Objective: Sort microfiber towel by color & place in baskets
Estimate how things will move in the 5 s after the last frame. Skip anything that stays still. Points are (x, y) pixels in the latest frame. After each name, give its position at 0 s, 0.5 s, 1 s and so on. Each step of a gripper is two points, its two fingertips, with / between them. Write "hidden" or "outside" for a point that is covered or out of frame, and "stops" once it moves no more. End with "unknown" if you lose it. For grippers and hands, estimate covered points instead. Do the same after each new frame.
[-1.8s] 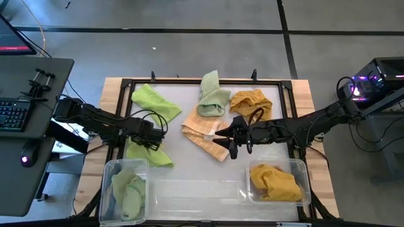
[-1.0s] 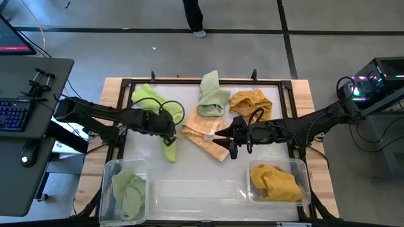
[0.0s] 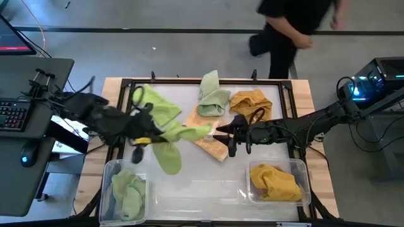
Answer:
lime green towel: (174, 144) (160, 160) (146, 177) (136, 186) (130, 191) stops
robot's left gripper: (170, 139)/(169, 139) (127, 174)/(127, 174) (133, 181)/(133, 182) (124, 192)/(125, 193) (117, 193)/(118, 194) (128, 182)/(135, 187) (126, 187)/(132, 193) (135, 192)/(138, 195) (134, 194)/(137, 197) (148, 163)/(147, 164) (157, 108)/(158, 112)
robot's right gripper: (213, 136)/(216, 129) (212, 125)/(216, 119) (212, 121)/(216, 115) (212, 123)/(215, 118) (212, 124)/(215, 118) (212, 124)/(215, 119) (212, 125)/(215, 120) (213, 126)/(216, 121) (214, 127)/(217, 121) (214, 127)/(217, 121) (213, 123)/(217, 120)

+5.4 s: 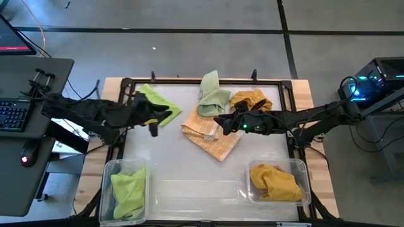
light orange checked towel: (210, 133) (210, 133) (210, 133) (210, 133) (210, 132) (212, 127) (230, 122) (271, 161) (271, 178) (264, 182) (262, 177)
robot's left gripper: (170, 107)/(172, 111) (184, 108)/(187, 112) (184, 92)/(188, 94) (184, 89)/(188, 91) (189, 95)/(192, 99) (186, 104)/(187, 109) (186, 104)/(187, 109) (186, 104)/(187, 109) (189, 102)/(190, 106) (191, 100)/(192, 105) (192, 99)/(193, 104)
robot's right gripper: (214, 119)/(218, 116) (221, 119)/(227, 117) (224, 106)/(229, 103) (218, 134)/(219, 128) (223, 141)/(225, 137) (218, 132)/(219, 132) (242, 107)/(242, 107) (281, 143)/(281, 143) (318, 187)/(318, 187) (284, 175)/(284, 175) (276, 169)/(279, 168)

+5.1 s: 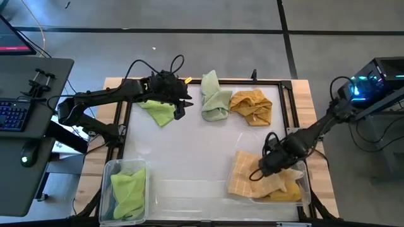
light orange checked towel: (262, 177) (262, 176) (261, 176) (261, 177) (261, 179) (262, 179) (263, 179) (265, 180) (265, 182) (268, 182) (275, 174)
robot's right gripper: (276, 169)/(281, 167) (264, 166)/(271, 164) (254, 175)/(258, 172) (277, 180)/(277, 180) (283, 177)/(285, 176) (246, 158)/(254, 153) (235, 148)/(242, 142) (234, 159)/(240, 154) (233, 164)/(236, 161) (243, 171)/(244, 171) (285, 161)/(285, 161)

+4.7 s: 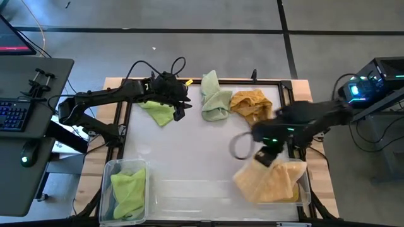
light orange checked towel: (270, 181) (277, 173) (280, 183) (279, 182) (277, 180) (276, 179) (273, 185) stops
robot's left gripper: (191, 101)/(192, 106) (191, 101)/(192, 106) (191, 101)/(192, 105) (191, 101)/(192, 105) (191, 100)/(193, 105) (193, 92)/(195, 97) (195, 88)/(197, 92) (201, 86)/(202, 89) (195, 87)/(197, 90) (186, 69)/(188, 73) (183, 69)/(185, 72)
robot's right gripper: (266, 162)/(266, 161) (289, 165)/(289, 165) (295, 188)/(296, 187) (287, 186)/(291, 183) (282, 178)/(282, 178) (278, 179)/(279, 177) (270, 193)/(271, 189) (268, 192)/(269, 189) (260, 127)/(262, 125) (248, 109)/(253, 106) (247, 108)/(254, 105)

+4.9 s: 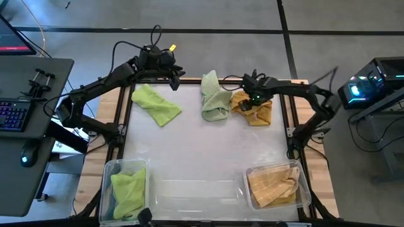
light orange checked towel: (273, 185) (273, 185) (273, 185) (273, 185) (273, 185) (273, 185) (273, 185) (275, 191) (276, 194) (278, 196) (279, 198)
mustard orange towel: (252, 107) (253, 110) (255, 119) (263, 139) (271, 158) (272, 172) (271, 185) (273, 191) (273, 195) (273, 197) (272, 199)
clear plastic basket: (277, 185) (277, 185) (277, 185) (277, 185) (277, 185) (277, 185) (277, 185) (278, 191) (279, 194) stops
robot's left gripper: (183, 69)/(185, 72) (183, 73)/(185, 76) (181, 84)/(183, 86) (184, 89)/(186, 90) (185, 89)/(187, 91) (187, 92)/(188, 94) (186, 91)/(188, 93) (189, 88)/(190, 90) (191, 85)/(193, 87) stops
robot's right gripper: (248, 107)/(255, 104) (251, 113)/(251, 113) (253, 117)/(254, 117) (257, 120)/(257, 119) (274, 151)/(274, 151) (277, 179)/(277, 179) (280, 188)/(279, 186) (285, 196)/(284, 189) (272, 181)/(272, 178) (267, 193)/(267, 193) (268, 193)/(268, 193)

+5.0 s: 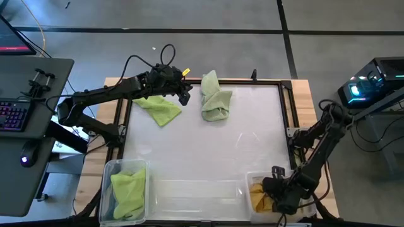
light orange checked towel: (279, 198) (280, 207) (280, 206) (280, 204) stops
mustard orange towel: (272, 199) (273, 209) (274, 208) (274, 206) (274, 206) (274, 206) (274, 206) (272, 200) stops
clear plastic basket: (281, 196) (280, 207) (280, 206) (280, 204) stops
robot's left gripper: (191, 85)/(192, 87) (191, 85)/(192, 87) (191, 85)/(193, 87) (191, 85)/(193, 87) (191, 85)/(193, 87) (191, 85)/(192, 87) (191, 85)/(192, 87) (191, 85)/(192, 87) (191, 85)/(192, 87) (191, 85)/(193, 87) (175, 93)/(177, 95)
robot's right gripper: (268, 193)/(268, 193) (269, 198)/(269, 192) (266, 182)/(266, 175) (270, 175)/(270, 169) (279, 178)/(280, 172) (271, 184)/(271, 177) (280, 184)/(280, 178) (285, 180)/(286, 177) (286, 177)/(285, 175) (288, 183)/(287, 177) (260, 153)/(261, 146)

